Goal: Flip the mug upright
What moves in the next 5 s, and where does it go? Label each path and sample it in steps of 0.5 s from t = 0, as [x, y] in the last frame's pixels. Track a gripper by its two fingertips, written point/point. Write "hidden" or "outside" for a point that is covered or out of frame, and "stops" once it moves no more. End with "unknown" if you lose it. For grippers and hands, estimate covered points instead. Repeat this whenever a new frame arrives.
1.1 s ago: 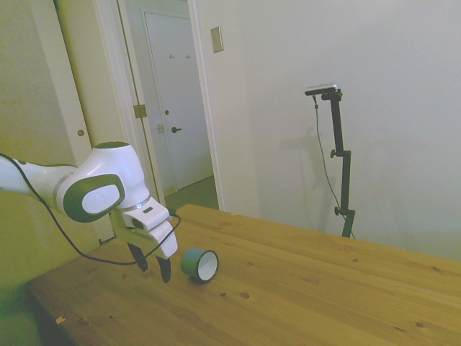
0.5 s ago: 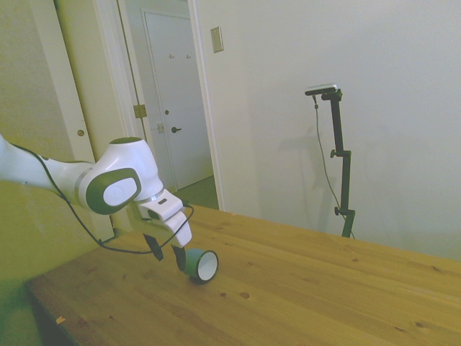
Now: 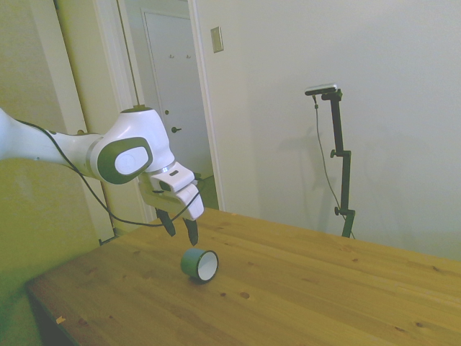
gripper: [196, 243]/[177, 234] [213, 243]/[191, 233] [225, 255]/[203, 242] [217, 265]/[196, 249] [209, 263]/[187, 247] [204, 263]/[184, 245] [196, 263]/[177, 244] [197, 261]/[178, 242] [195, 257]/[182, 244] [195, 255]/[189, 249] [193, 253]/[193, 253]

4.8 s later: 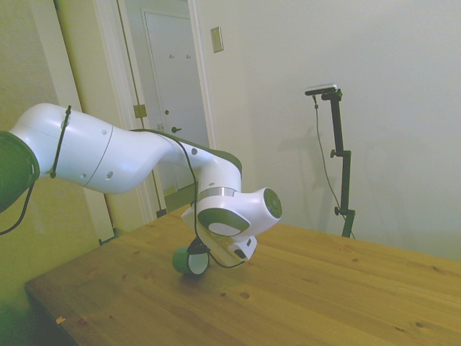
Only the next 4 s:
green enamel mug: [191, 261] [193, 260] [191, 243] [192, 247] [201, 250] [212, 254] [220, 258] stops
gripper: [193, 253]/[192, 252] [193, 248]/[193, 248] [187, 231]/[187, 231] [189, 233]/[189, 233] [197, 235]/[197, 235] [205, 237]/[205, 237] [212, 243]/[212, 243] [214, 245]/[214, 245] [217, 249]/[211, 248]

